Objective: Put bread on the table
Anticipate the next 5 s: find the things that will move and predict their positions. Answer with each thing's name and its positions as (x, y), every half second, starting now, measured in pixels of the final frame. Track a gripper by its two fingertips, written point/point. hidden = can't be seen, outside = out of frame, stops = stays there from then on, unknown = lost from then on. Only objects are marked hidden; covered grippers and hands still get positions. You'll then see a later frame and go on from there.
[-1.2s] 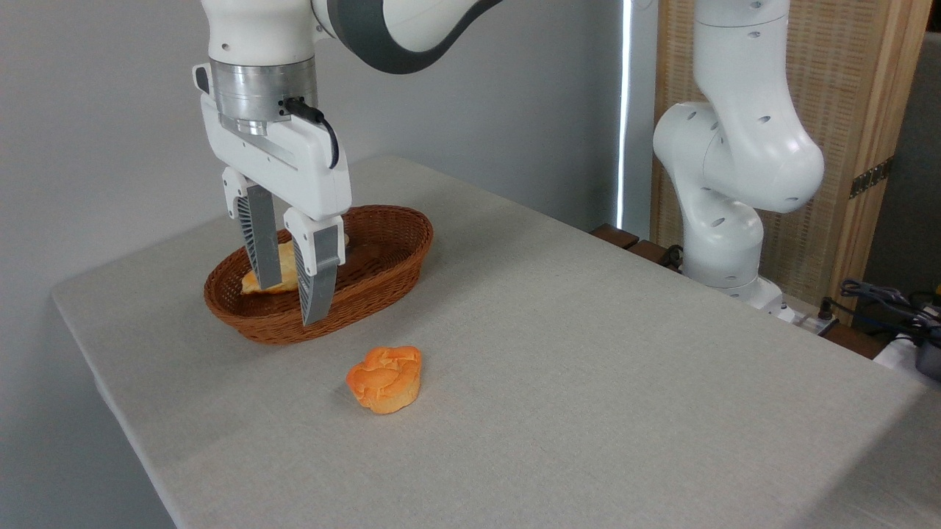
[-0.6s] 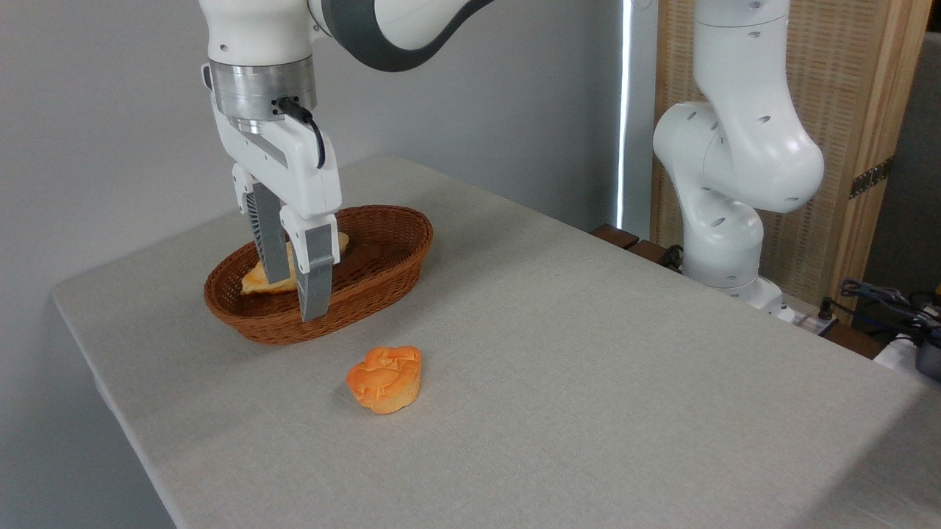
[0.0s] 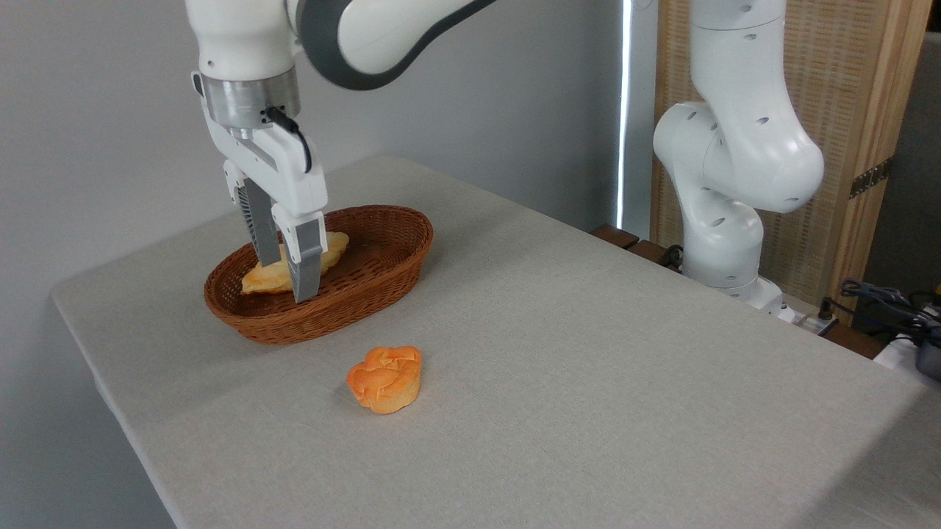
long pale yellow bread: (296, 263) (296, 263) (296, 263) (296, 264) (296, 264) (294, 266) (281, 254) (288, 235) (351, 264) (408, 288) (459, 306)
robot gripper: (269, 264)/(303, 301) (263, 240)/(294, 273) (267, 255)/(294, 286) (270, 264)/(295, 293) (272, 270)/(297, 300) (275, 273)/(290, 291) (257, 256)/(273, 273) (263, 234)/(281, 251) (323, 262)/(341, 282) (379, 288)/(398, 309) (431, 309)/(447, 331)

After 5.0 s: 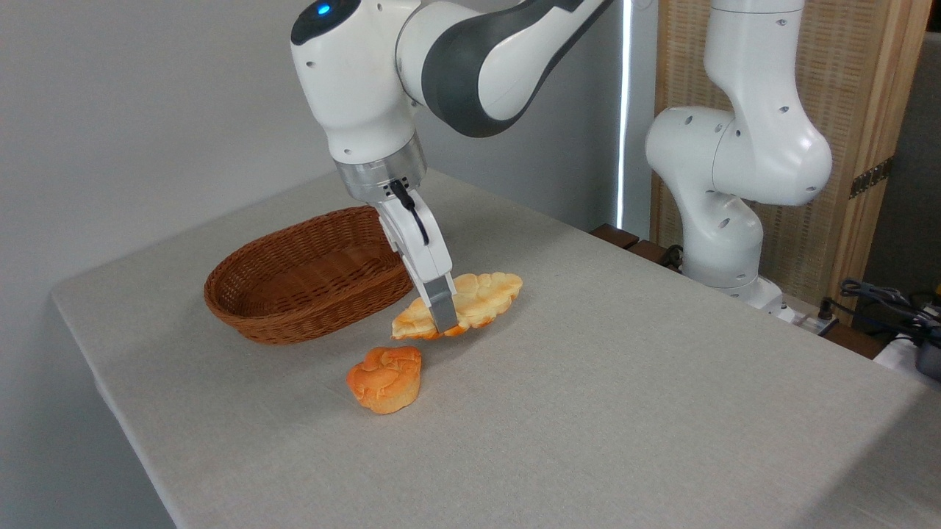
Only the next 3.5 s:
long pale yellow bread: (459, 306) (451, 320) (444, 332) stops
robot gripper: (431, 309)/(447, 331) (424, 309)/(443, 338) (402, 298)/(423, 333) (345, 267)/(372, 302) (330, 282)/(368, 306) (324, 280)/(365, 306) (318, 278)/(361, 307) (315, 276)/(359, 307)

